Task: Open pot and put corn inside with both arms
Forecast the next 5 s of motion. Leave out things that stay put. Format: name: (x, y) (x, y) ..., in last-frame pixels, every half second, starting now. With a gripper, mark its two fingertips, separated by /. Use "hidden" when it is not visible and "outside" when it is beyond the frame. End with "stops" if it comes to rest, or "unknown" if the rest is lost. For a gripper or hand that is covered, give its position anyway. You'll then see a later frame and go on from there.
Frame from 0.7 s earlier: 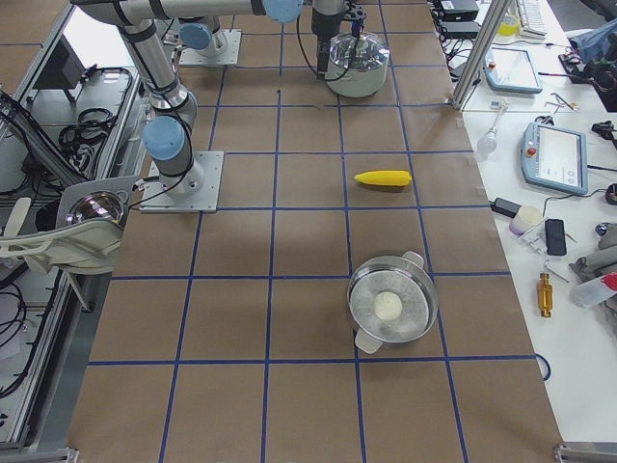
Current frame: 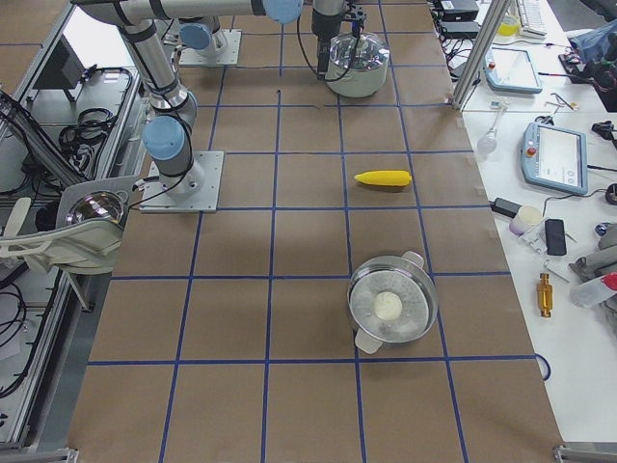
robot's left gripper: outside outside outside outside outside/(349, 3) (359, 18)/(361, 29) (360, 30)/(363, 42) (361, 36)/(364, 47) stops
robot's right gripper: (322, 59)/(321, 79) (322, 61)/(321, 81) (322, 61)/(320, 81) (321, 61)/(320, 81) (323, 64)/(322, 84) (342, 76)/(341, 96) (372, 109)/(370, 129) (382, 141)/(380, 160) (382, 157)/(379, 176) (380, 165)/(377, 184) (381, 169)/(379, 186)

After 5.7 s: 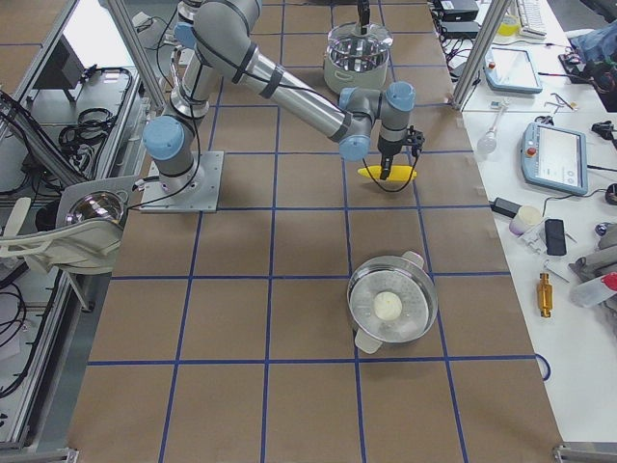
yellow corn cob: (388, 174) (390, 149) (384, 86) (375, 50) (364, 40) (360, 52) (358, 65) stops
glass pot lid: (360, 40) (359, 6) hidden hidden hidden hidden (344, 29) stops
robot's left gripper: (362, 27)/(364, 33) outside (352, 1)/(353, 6) (351, 15)/(352, 21) (349, 16)/(351, 22) (346, 19)/(348, 25) (346, 15)/(350, 24) outside/(352, 6) outside outside outside
robot's right gripper: (384, 170)/(384, 179) (388, 150)/(388, 159) (383, 90)/(382, 96) (372, 42)/(370, 48) (360, 39)/(358, 45) (358, 42)/(358, 50) (359, 40)/(361, 56) (361, 44)/(362, 60) (351, 49)/(350, 67) (332, 55)/(333, 73) (329, 66)/(328, 85)

